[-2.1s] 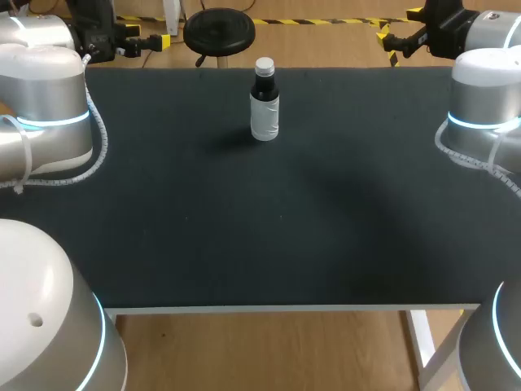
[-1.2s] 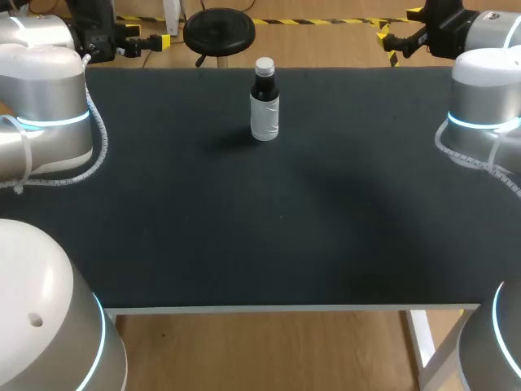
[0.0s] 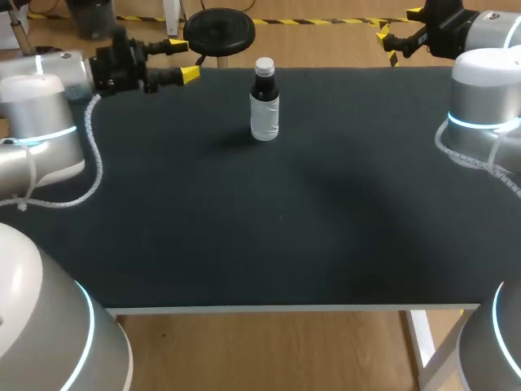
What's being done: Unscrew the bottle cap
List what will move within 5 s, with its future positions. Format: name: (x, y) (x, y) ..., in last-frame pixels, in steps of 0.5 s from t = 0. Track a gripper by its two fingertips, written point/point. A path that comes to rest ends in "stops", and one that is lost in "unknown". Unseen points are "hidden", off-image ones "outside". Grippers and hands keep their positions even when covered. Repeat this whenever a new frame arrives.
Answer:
robot's left gripper: (189, 45)/(199, 66) (209, 52)/(217, 74) (227, 61)/(232, 83) (241, 65)/(245, 87) (252, 66)/(255, 89) (262, 68)/(263, 91) (267, 68)/(268, 90) (270, 68)/(271, 89) (271, 73)/(271, 83) stops

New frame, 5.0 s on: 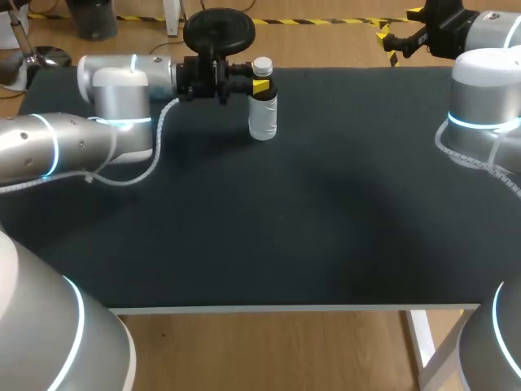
robot's right gripper: (377, 35)/(404, 14) (377, 35)/(404, 14) (377, 35)/(404, 14) (373, 32)/(400, 11) (343, 36)/(371, 16) (304, 55)/(332, 36) (271, 66)/(299, 49) (254, 66)/(282, 51) (249, 66)/(276, 51) (245, 65)/(272, 49) (250, 62)/(265, 53)

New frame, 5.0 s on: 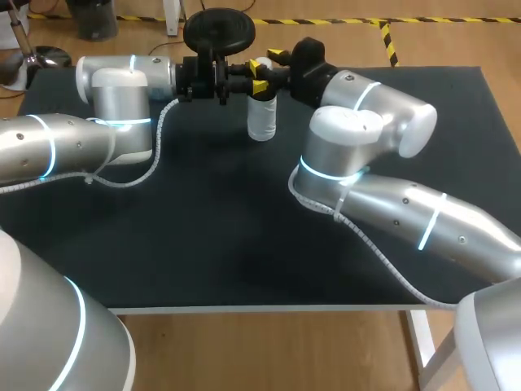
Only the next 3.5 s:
white bottle cap: (262, 65) (261, 64) (262, 65) (271, 60) (283, 50) (296, 41) (322, 67) (352, 102)
robot's right gripper: (250, 62)/(265, 53) (249, 60)/(260, 53) (248, 62)/(257, 54) (254, 64)/(259, 55) (255, 61)/(255, 52) (281, 39)/(277, 30) (342, 61)/(338, 54) (344, 103)/(341, 97)

